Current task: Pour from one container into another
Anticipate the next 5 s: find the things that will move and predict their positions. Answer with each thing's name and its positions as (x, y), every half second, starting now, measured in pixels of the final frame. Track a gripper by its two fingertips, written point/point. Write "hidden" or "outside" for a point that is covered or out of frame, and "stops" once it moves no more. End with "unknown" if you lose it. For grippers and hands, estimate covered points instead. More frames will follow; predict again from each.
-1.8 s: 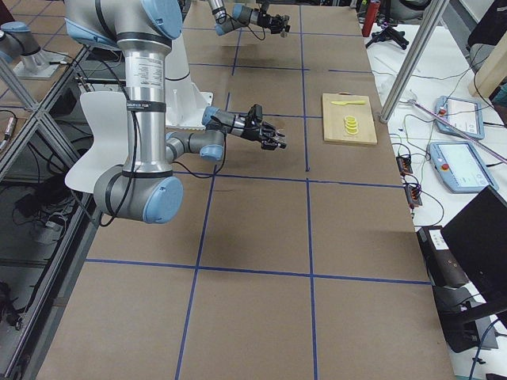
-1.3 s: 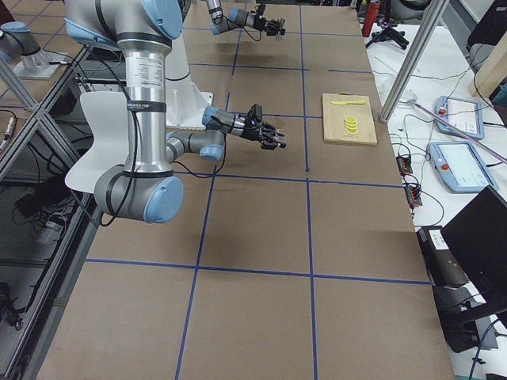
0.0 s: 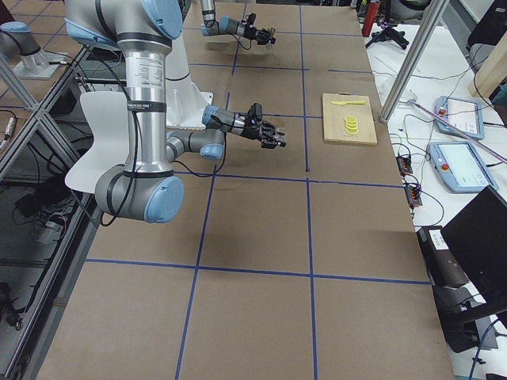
robot's left gripper: (273, 46)/(273, 48) (271, 49)/(271, 51) (270, 51)/(269, 53) (269, 52)/(269, 54) (269, 49)/(266, 56) (268, 48)/(265, 56) (265, 48)/(261, 55) (263, 45)/(259, 52) (258, 45)/(254, 52) (259, 38)/(254, 45) (262, 33)/(259, 38)

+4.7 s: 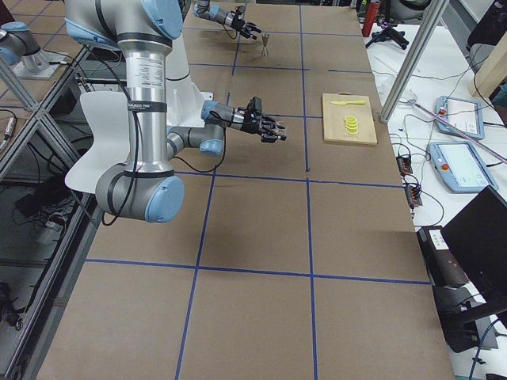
small clear glass: (280, 131) (280, 131) (280, 131) (280, 131) (280, 132) (280, 141) (279, 153) (278, 161) (276, 164) (274, 167) (273, 168)
robot's left gripper: (259, 36)/(255, 42) (265, 30)/(262, 35) (274, 25)/(271, 32) (295, 27)/(292, 36) (309, 17)/(307, 27) (310, 12)/(309, 20) (307, 12)/(306, 18) stops
robot's right gripper: (285, 131)/(286, 139) (285, 131)/(286, 139) (285, 131)/(286, 139) (285, 132)/(286, 140) (285, 133)/(286, 140) (285, 141)/(286, 149) (285, 157)/(286, 165) (282, 162)/(283, 170) (280, 166)/(281, 174) stops

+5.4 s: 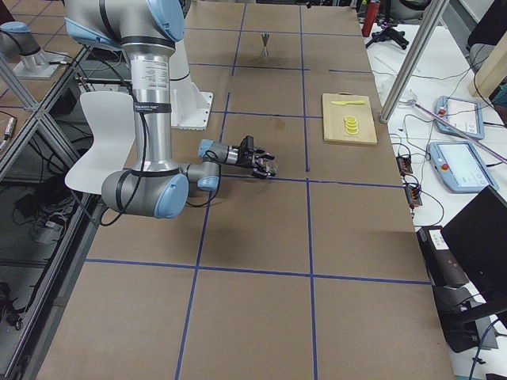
robot's left gripper: (308, 8)/(307, 14) (308, 8)/(307, 13) (308, 8)/(307, 13) (305, 9)/(305, 14) (304, 5)/(302, 12) outside/(302, 4) outside/(297, 1) outside/(289, 1) outside/(287, 1) outside/(283, 3) outside/(283, 1)
robot's right gripper: (275, 160)/(276, 175) (273, 160)/(275, 176) (265, 161)/(266, 177) (254, 165)/(257, 182) (251, 175)/(254, 193) (258, 183)/(261, 202) (274, 195)/(277, 215) (291, 208)/(298, 229) (286, 229)/(299, 251) (277, 230)/(291, 254) (268, 235)/(281, 260)

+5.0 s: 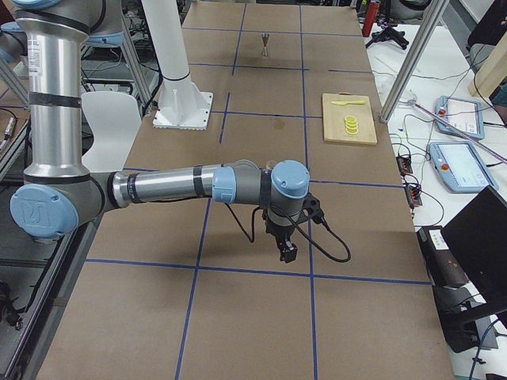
robot's right gripper: (269, 234)/(282, 259) (259, 240)/(270, 267) (255, 235)/(265, 262) (256, 234)/(266, 261) (256, 239)/(265, 266) (257, 239)/(266, 266) (256, 241)/(265, 268) (255, 242)/(264, 270) (255, 246)/(264, 273) (254, 248)/(263, 276) (259, 252)/(270, 279)

